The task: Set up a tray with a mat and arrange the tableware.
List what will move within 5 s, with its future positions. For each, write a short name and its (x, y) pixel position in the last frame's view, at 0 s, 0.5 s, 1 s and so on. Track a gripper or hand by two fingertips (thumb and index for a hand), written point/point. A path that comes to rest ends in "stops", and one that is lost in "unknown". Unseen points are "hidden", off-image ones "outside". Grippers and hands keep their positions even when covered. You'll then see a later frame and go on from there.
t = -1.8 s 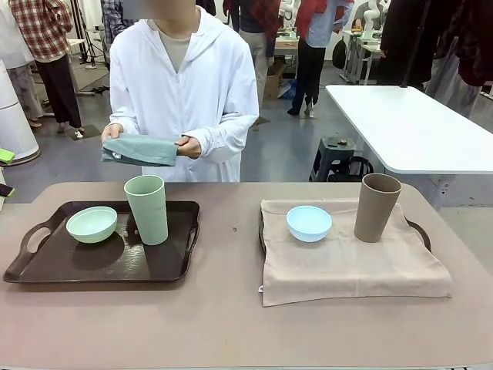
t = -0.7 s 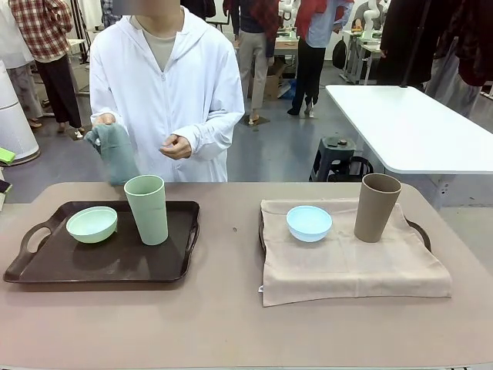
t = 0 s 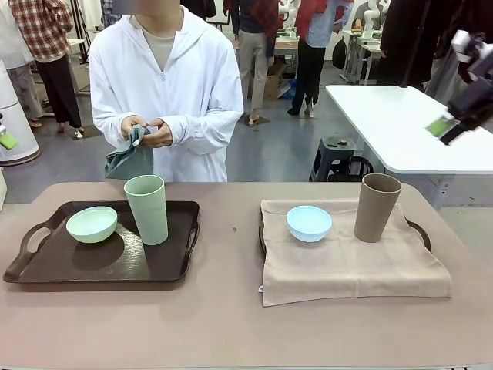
teal cloth mat: (131, 158) (141, 158) (145, 156) (147, 155) (148, 151) (148, 147) (146, 144) (137, 142) (135, 136) (141, 129) (145, 135)
hand on the left: (145, 126)/(135, 133) (141, 126)/(134, 133) (145, 126)/(137, 131) (140, 126)/(134, 131) (108, 125)/(108, 132) (76, 124)/(83, 134) (69, 119)/(71, 130) (71, 93)/(75, 105) (96, 74)/(99, 85) (140, 70)/(134, 76) (144, 91)/(136, 96)
hand on the right: (147, 124)/(142, 136) (146, 124)/(143, 136) (149, 125)/(145, 137) (160, 130)/(150, 138) (183, 132)/(174, 140) (206, 133)/(198, 141) (215, 136)/(208, 144) (202, 147)/(198, 155) (183, 135)/(177, 144) (166, 103)/(153, 113) (154, 102)/(150, 110)
robot's left gripper: (14, 148)/outside (31, 143)/outside (35, 143)/outside (60, 158)/(26, 160) (64, 181)/(30, 182) (67, 188)/(34, 189) (67, 187)/(34, 188) (63, 195)/(27, 194) (68, 208)/(32, 206) (70, 209)/(33, 207) (78, 208)/(42, 209)
robot's right gripper: (444, 142)/(432, 133) (368, 130)/(359, 135) (362, 131)/(354, 136) (321, 140)/(318, 157) (258, 160)/(258, 179) (230, 172)/(230, 188) (227, 173)/(227, 190) (198, 188)/(199, 208) (185, 190)/(183, 209) (178, 191)/(176, 209) (168, 201)/(168, 218)

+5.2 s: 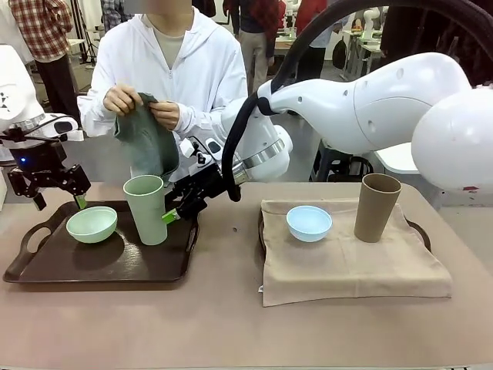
light green bowl: (92, 224) (92, 224) (92, 224) (92, 224) (92, 224) (92, 225) (96, 226) (68, 203) (40, 180) (24, 167) (26, 169)
tall green cup: (147, 209) (146, 209) (145, 209) (144, 207) (144, 206) (143, 206) (143, 206) (139, 178) (136, 150) (134, 142) (132, 143)
teal cloth mat: (147, 139) (151, 146) (156, 151) (156, 152) (155, 153) (153, 152) (153, 151) (147, 144) (142, 137) (146, 128) (142, 145)
hand on the left: (142, 103)/(134, 107) (146, 105)/(141, 112) (148, 108)/(145, 116) (146, 110)/(143, 119) (142, 109)/(141, 117) (141, 104)/(140, 113) (140, 106)/(138, 113) (111, 102)/(111, 111) (82, 98)/(85, 108) (56, 61)/(66, 72) (50, 84)/(58, 96)
hand on the right: (149, 105)/(152, 111) (156, 109)/(155, 114) (157, 111)/(154, 117) (153, 113)/(151, 118) (148, 115)/(146, 120) (148, 116)/(146, 120) (148, 116)/(146, 120) (171, 130)/(168, 136) (194, 143)/(190, 151) (210, 96)/(203, 103) (205, 118)/(200, 126)
robot's left gripper: (80, 208)/(44, 208) (86, 212)/(52, 212) (89, 217)/(55, 217) (93, 223)/(62, 223) (88, 228)/(70, 228) (82, 229)/(76, 229) (79, 229)/(76, 229) (72, 228)/(71, 228) (23, 183)/(21, 183) (1, 169)/outside (3, 170)/(2, 170)
robot's right gripper: (164, 202)/(165, 219) (160, 209)/(161, 226) (153, 211)/(153, 228) (150, 208)/(150, 226) (148, 211)/(147, 225) (147, 212)/(146, 224) (145, 217)/(145, 220) (149, 205)/(148, 220) (144, 159)/(141, 176) (144, 153)/(139, 170) (143, 153)/(138, 171)

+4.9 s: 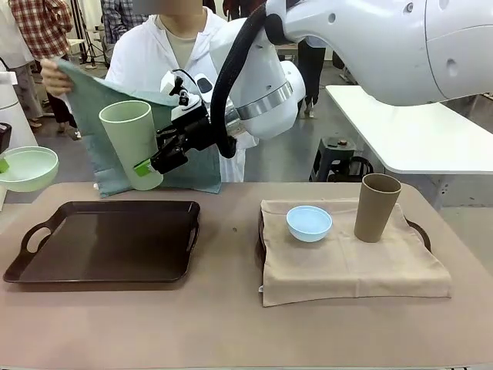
light green bowl: (26, 169) (26, 169) (26, 169) (26, 169) (26, 169) (26, 169) (26, 169) (26, 169) (46, 191) (66, 207) (75, 212)
tall green cup: (132, 143) (132, 143) (132, 143) (132, 143) (132, 143) (132, 143) (132, 143) (133, 144) (150, 165) (148, 193) (145, 204)
teal cloth mat: (145, 133) (129, 190) (105, 218) (106, 247) (106, 258) stops
hand on the left: (55, 63)/(65, 75) (31, 170)/(32, 180) (2, 208)/(0, 220) (11, 218)/(0, 223) (51, 209)/(36, 213) (76, 197)/(60, 203) (106, 181)/(101, 188) outside outside outside outside
hand on the right: (206, 103)/(200, 110) (199, 181)/(197, 190) (188, 220)/(189, 227) (192, 229)/(200, 245) (198, 213)/(206, 224) (199, 199)/(205, 204) (211, 184)/(212, 189) outside outside outside outside
robot's left gripper: (3, 170)/(2, 170) (4, 170)/(2, 170) (4, 170)/(2, 170) (4, 170)/(2, 170) (4, 170)/(2, 170) (4, 170)/(2, 170) (4, 170)/(2, 170) (4, 170)/(2, 170) (21, 190)/(19, 190) (52, 211)/(51, 211) (55, 212)/(53, 212)
robot's right gripper: (143, 153)/(138, 171) (143, 153)/(138, 171) (143, 153)/(138, 171) (143, 153)/(138, 171) (143, 153)/(138, 171) (143, 153)/(138, 171) (143, 153)/(138, 171) (143, 153)/(138, 171) (153, 168)/(150, 183) (152, 204)/(150, 219) (149, 210)/(147, 225)

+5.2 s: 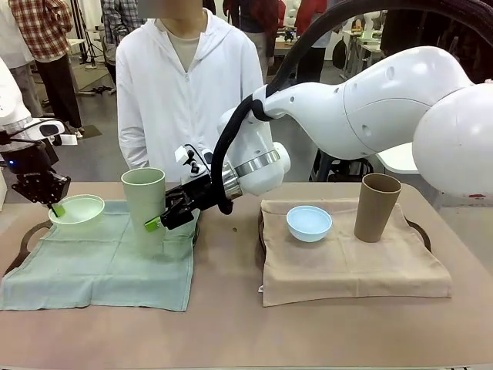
light green bowl: (77, 213) (83, 220) (87, 224) (91, 227) stops
tall green cup: (146, 204) (152, 210) stops
robot's left gripper: (58, 215)/(57, 215) (65, 220)/(64, 220) (72, 224)/(70, 224) (82, 227)/(62, 226) (76, 224)/(58, 223) (64, 214)/(38, 213) (61, 191)/(34, 186) stops
robot's right gripper: (149, 211)/(147, 226) (155, 214)/(153, 230) (155, 217)/(154, 234) (156, 215)/(155, 235) (165, 217)/(163, 235) (193, 205)/(186, 220) (251, 200)/(228, 206) (266, 187)/(226, 188) (267, 186)/(230, 188) (266, 187)/(230, 189) (271, 184)/(234, 185)

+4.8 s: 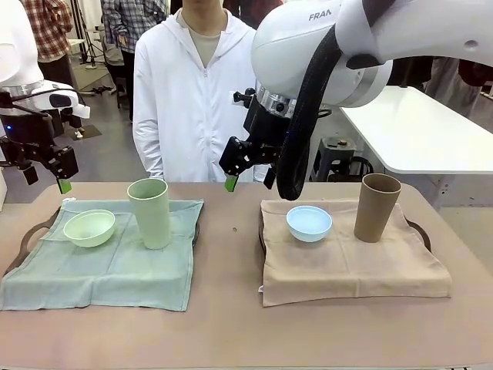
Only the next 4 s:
robot's left gripper: (64, 191)/(35, 183) (55, 192)/(27, 187) (43, 178)/(23, 180) (34, 172)/(16, 176) outside outside stops
robot's right gripper: (266, 186)/(230, 188) (325, 173)/(288, 170) (447, 184)/(405, 167) (473, 189)/(430, 169) outside/(477, 153) outside stops

